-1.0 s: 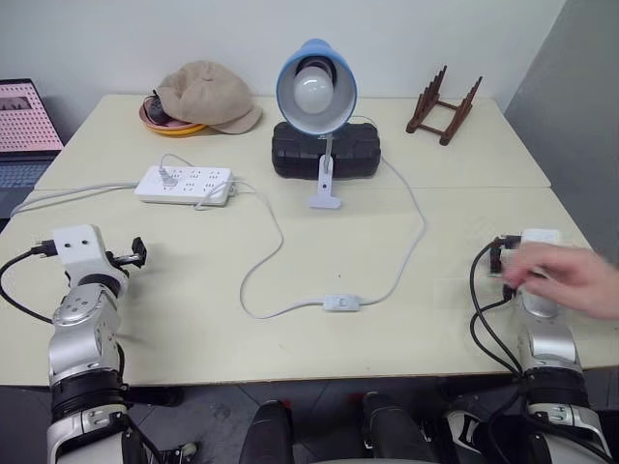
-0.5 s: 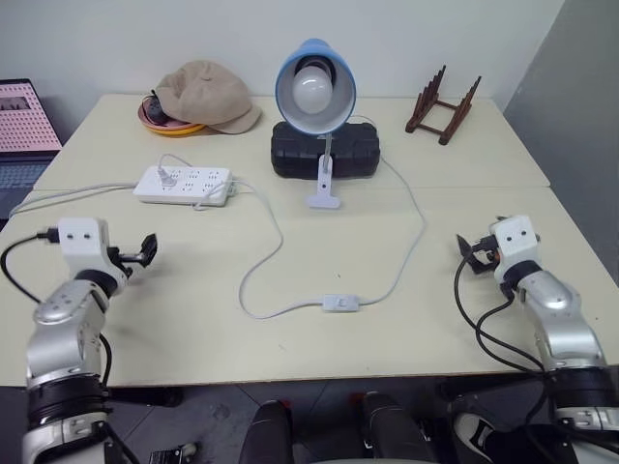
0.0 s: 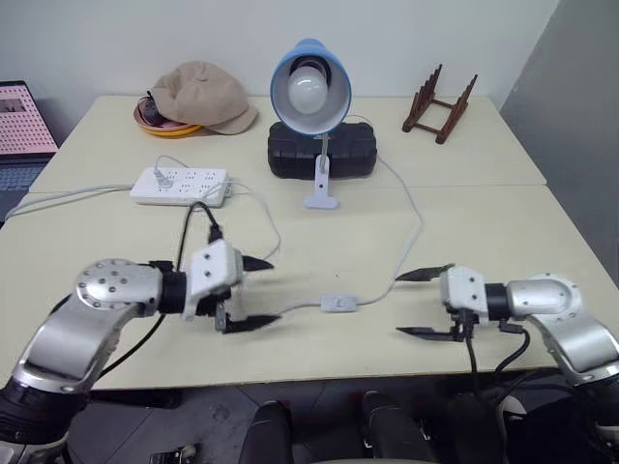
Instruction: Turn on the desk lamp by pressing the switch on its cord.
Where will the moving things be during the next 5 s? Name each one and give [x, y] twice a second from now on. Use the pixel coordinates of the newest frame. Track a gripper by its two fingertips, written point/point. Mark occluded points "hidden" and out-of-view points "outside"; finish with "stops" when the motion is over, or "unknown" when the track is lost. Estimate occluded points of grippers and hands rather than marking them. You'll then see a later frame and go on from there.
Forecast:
white inline cord switch: [340, 304] [340, 304] [340, 292] [338, 262] [335, 233] [333, 223] [334, 229] [336, 234] [332, 233] [329, 244] [332, 255]
left gripper: [281, 316]/[275, 267] [284, 328]/[280, 277] [290, 321]/[287, 275] [303, 289]/[303, 260] [317, 257]/[319, 245] [329, 240]/[333, 233] [329, 238]/[334, 232] [330, 237]/[336, 230] [327, 259]/[332, 253] [288, 262]/[276, 234] [260, 257]/[237, 216]
right gripper: [396, 329]/[394, 279] [355, 332]/[354, 288] [347, 306]/[349, 272] [344, 277]/[349, 250] [342, 248]/[348, 227] [339, 240]/[346, 220] [340, 244]/[347, 225] [340, 248]/[347, 229] [339, 247]/[344, 228] [337, 258]/[342, 238] [341, 271]/[345, 246]

